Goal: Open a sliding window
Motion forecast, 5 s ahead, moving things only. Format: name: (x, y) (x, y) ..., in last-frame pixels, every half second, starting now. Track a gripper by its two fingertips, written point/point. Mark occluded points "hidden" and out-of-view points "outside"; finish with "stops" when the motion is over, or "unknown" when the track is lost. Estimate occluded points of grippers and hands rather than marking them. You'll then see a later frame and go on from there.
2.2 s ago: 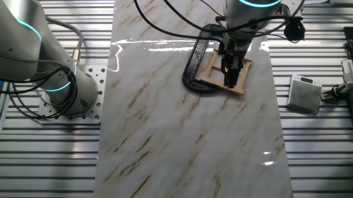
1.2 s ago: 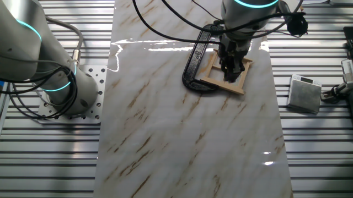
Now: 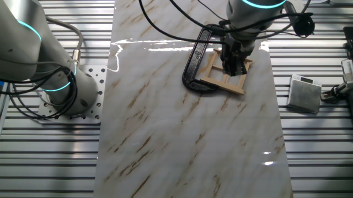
gripper: (225, 72)/(225, 72) (224, 72)/(224, 72) (224, 73)/(224, 73) (230, 88)/(230, 88) (246, 102)/(246, 102) (246, 109)/(246, 109) (247, 110)/(247, 110) (247, 110)/(247, 110) (247, 110)/(247, 110) (247, 108)/(247, 108) (244, 95)/(244, 95)

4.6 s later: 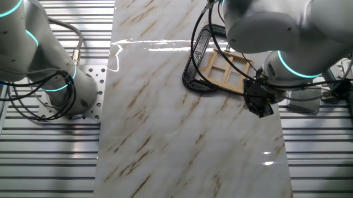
gripper: (246, 107)/(246, 107) (243, 92)/(243, 92) (241, 85)/(241, 85) (241, 84)/(241, 84) (241, 84)/(241, 84) (241, 85)/(241, 85) (240, 84)/(240, 84) (240, 84)/(240, 84) (236, 81)/(236, 81) (237, 76)/(237, 76) (239, 74)/(239, 74)

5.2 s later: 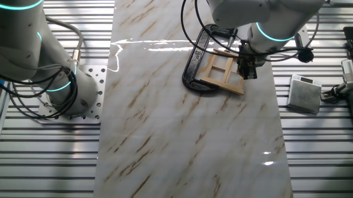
gripper: (239, 74)/(239, 74) (239, 72)/(239, 73) (237, 69)/(237, 74) (237, 66)/(238, 76) stops

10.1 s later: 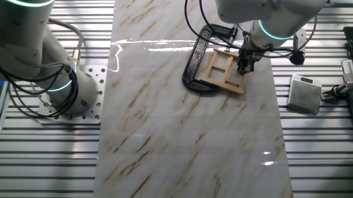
gripper: (240, 61)/(239, 70) (240, 60)/(240, 70) (240, 61)/(240, 69) (240, 63)/(240, 67) (240, 62)/(240, 67) (240, 62)/(240, 66) (240, 61)/(240, 65) (240, 61)/(240, 65) (240, 61)/(240, 65) (240, 65)/(240, 65) (238, 72)/(238, 72)

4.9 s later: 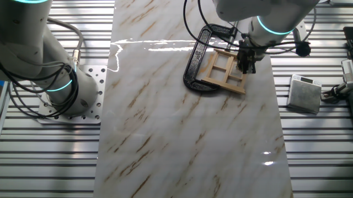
small wooden sliding window sash: (238, 70) (237, 73) (236, 76) (235, 79) stops
gripper: (238, 70)/(238, 70) (236, 77)/(236, 77) (235, 80)/(235, 80) (235, 81)/(235, 81) (236, 81)/(236, 81) (237, 78)/(237, 78) (239, 75)/(239, 75) (239, 73)/(239, 73) (241, 69)/(241, 69) (239, 66)/(239, 66) (239, 66)/(239, 66)

